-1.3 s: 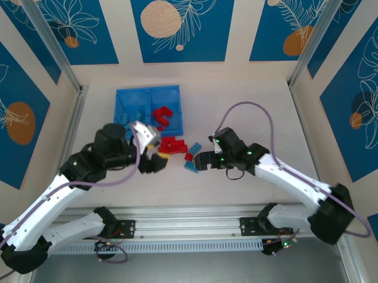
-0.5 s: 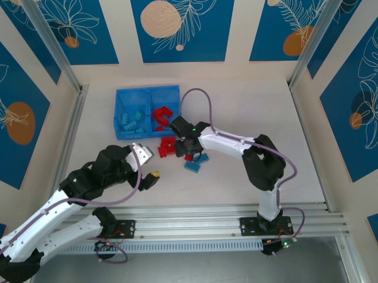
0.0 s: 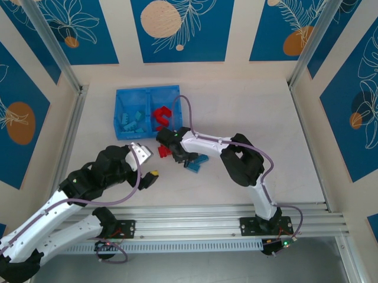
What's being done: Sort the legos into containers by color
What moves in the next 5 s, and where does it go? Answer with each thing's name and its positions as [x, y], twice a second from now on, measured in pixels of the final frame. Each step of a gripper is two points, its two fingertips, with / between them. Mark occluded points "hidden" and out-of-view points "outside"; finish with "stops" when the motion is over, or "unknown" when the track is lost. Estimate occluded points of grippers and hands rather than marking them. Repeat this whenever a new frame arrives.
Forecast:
robot's left gripper: [139, 153]/[156, 171] [136, 153]/[153, 171] [122, 148]/[143, 164] [121, 147]/[143, 162] [127, 148]/[150, 153] [169, 164]/[189, 164] [184, 167]/[204, 170] [186, 165]/[199, 170] [178, 158]/[191, 162] [126, 118]/[139, 115] [125, 111]/[140, 105]
robot's right gripper: [186, 157]/[193, 155] [186, 147]/[190, 146] [164, 108]/[168, 107] [156, 109]/[164, 107] [169, 111]/[180, 106] [206, 155]/[223, 148] [209, 157]/[227, 153] [210, 157]/[227, 153] [211, 157]/[229, 155] [213, 156]/[230, 155] [217, 160]/[234, 160]

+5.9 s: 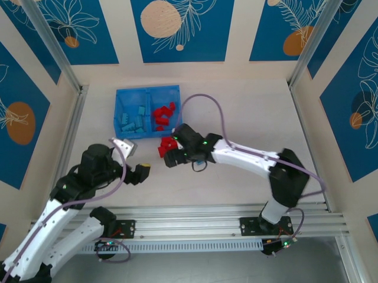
long red lego brick: hidden [174, 150] [174, 150] [174, 150] hidden hidden [181, 158] stops
small red lego brick: [162, 152] [162, 152] hidden hidden hidden hidden [168, 160] hidden hidden hidden hidden
robot's left gripper: [131, 153]/[149, 165] [113, 152]/[136, 161] stops
robot's right gripper: [170, 159]/[185, 154] [159, 151]/[167, 146] [157, 151]/[166, 146] [157, 151]/[165, 147] [157, 152]/[163, 150] [163, 153]/[170, 150] [164, 160]/[174, 156] [160, 158]/[170, 154] [158, 156]/[171, 150] [161, 154]/[177, 147] [169, 149]/[180, 145]

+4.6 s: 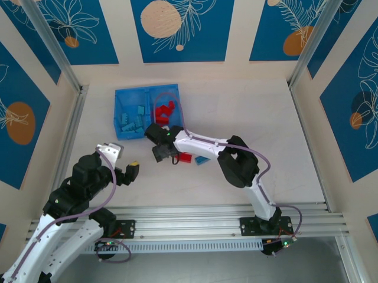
robot's left gripper: [113, 153]/[136, 162] [114, 153]/[136, 162] [114, 153]/[136, 162] [123, 155]/[143, 167] [127, 154]/[146, 170] [121, 153]/[141, 165] [136, 155]/[155, 157] [194, 154]/[208, 164] [202, 152]/[211, 161] [198, 160]/[203, 164] [160, 107]/[167, 109]
robot's right gripper: [162, 154]/[179, 147] [169, 151]/[180, 147] [168, 152]/[178, 149] [169, 150]/[174, 148] [161, 110]/[167, 108] [158, 115]/[167, 111] [186, 120]/[201, 115] [232, 155]/[253, 155] [232, 158]/[253, 159] [231, 159]/[251, 160] [225, 157]/[243, 157]

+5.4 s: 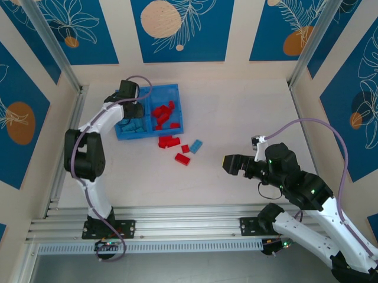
long red lego brick: [182, 159] [182, 159] hidden hidden [179, 160] hidden hidden [165, 123] stops
robot's left gripper: [133, 113]/[139, 112] [126, 109]/[138, 107] [154, 140]/[165, 151] [147, 160]/[161, 179] [145, 159]/[159, 179] [126, 152]/[146, 169] [122, 150]/[143, 165] [124, 150]/[145, 165] [159, 147]/[178, 159] [192, 141]/[206, 148] [193, 144]/[201, 148]
robot's right gripper: [224, 159]/[241, 160] [221, 159]/[239, 161] [190, 164]/[207, 159] [177, 163]/[189, 155] [180, 165]/[184, 162] [168, 115]/[174, 113] [165, 115]/[171, 113] [164, 110]/[173, 107] [210, 139]/[227, 136] [228, 159]/[247, 159] [228, 159]/[247, 160]

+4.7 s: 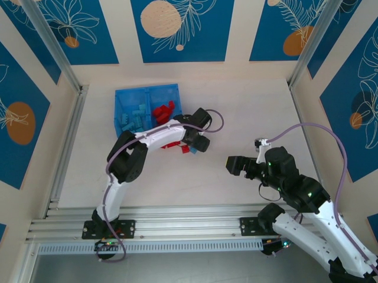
blue lego brick: [196, 146] [196, 147] hidden hidden hidden hidden [126, 107] stops
robot's left gripper: [192, 141]/[203, 147] [194, 146]/[199, 149] [186, 121]/[191, 123] [131, 103]/[137, 103] [125, 100]/[134, 99] [128, 106]/[140, 104] [154, 153]/[162, 165] [151, 161]/[163, 181] [147, 160]/[160, 179] [121, 148]/[142, 162] [112, 147]/[136, 158]
robot's right gripper: [228, 159]/[247, 160] [227, 159]/[246, 161] [223, 158]/[240, 159] [221, 157]/[238, 159] [223, 159]/[240, 161] [215, 156]/[233, 159] [186, 152]/[206, 149] [180, 151]/[192, 147] [189, 150]/[194, 148] [166, 112]/[172, 110] [164, 115]/[172, 111]

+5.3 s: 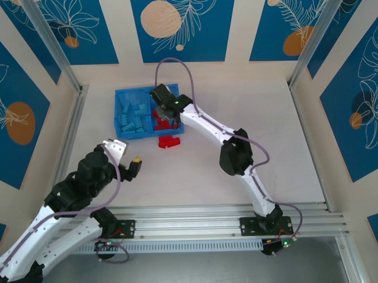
red lego brick: [163, 144] [163, 144] [163, 144] [162, 145] [159, 150] [157, 154] [154, 161] hidden [175, 120] [175, 120] hidden
robot's left gripper: [114, 147]/[138, 158] [141, 152]/[162, 154] [151, 146]/[167, 143] [155, 143]/[164, 141] [153, 149]/[162, 147] [153, 154]/[160, 153] [154, 158]/[158, 157] [162, 103]/[166, 103] [163, 107]/[173, 107] [162, 128]/[174, 138] [145, 155]/[156, 179]
robot's right gripper: [164, 112]/[173, 108] [186, 137]/[200, 129] [201, 159]/[216, 150] [200, 158]/[215, 150] [199, 157]/[214, 151] [199, 157]/[214, 151] [197, 157]/[213, 152] [198, 155]/[214, 152] [208, 155]/[225, 153] [193, 151]/[212, 154] [170, 143]/[187, 147]

